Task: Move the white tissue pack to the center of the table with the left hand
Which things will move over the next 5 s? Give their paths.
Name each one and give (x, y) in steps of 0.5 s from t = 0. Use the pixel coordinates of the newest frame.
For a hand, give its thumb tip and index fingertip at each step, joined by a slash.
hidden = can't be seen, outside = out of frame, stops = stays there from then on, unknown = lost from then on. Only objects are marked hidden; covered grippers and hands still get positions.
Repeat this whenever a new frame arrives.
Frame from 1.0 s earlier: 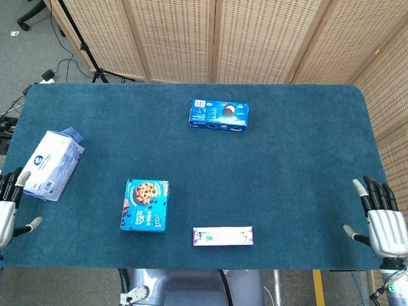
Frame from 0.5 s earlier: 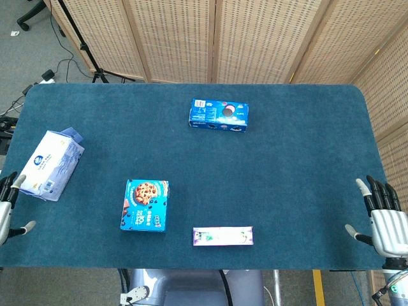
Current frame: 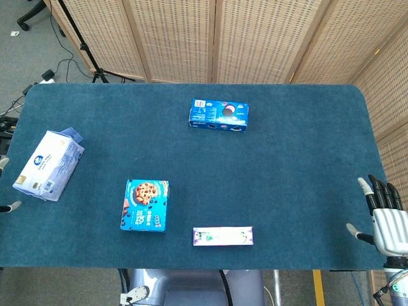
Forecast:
white tissue pack: (51, 164) (62, 151) (76, 135) (80, 134) (80, 134) (80, 134) (110, 140) (141, 147) (150, 149) stops
left robot hand: (20, 203)/(8, 159) (47, 179)/(42, 137) (66, 160)/(61, 120) (50, 148)/(43, 117) (27, 126)/(33, 106) (53, 126)/(59, 110) (89, 133)/(98, 116) (122, 138)/(133, 119) (133, 135)/(144, 115) (121, 134)/(132, 114) (99, 140)/(110, 119)
right robot hand: (347, 224)/(359, 178) (348, 223)/(360, 177) (348, 221)/(361, 176) (347, 222)/(359, 177) (347, 221)/(360, 175) (350, 218)/(363, 173) (352, 219)/(365, 173) (353, 219)/(368, 173) (354, 219)/(368, 173) (353, 220)/(366, 174) (350, 221)/(363, 175)

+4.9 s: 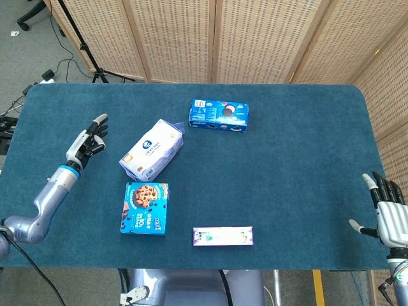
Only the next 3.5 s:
white tissue pack: (152, 150) (152, 150) (171, 150) (189, 153) (205, 157) (214, 160) stops
left robot hand: (96, 136)/(106, 115) (115, 156)/(126, 138) (140, 154)/(152, 136) (159, 159)/(172, 142) (176, 165)/(190, 149) (184, 169)/(199, 153) (158, 158)/(173, 138) (112, 161)/(106, 122)

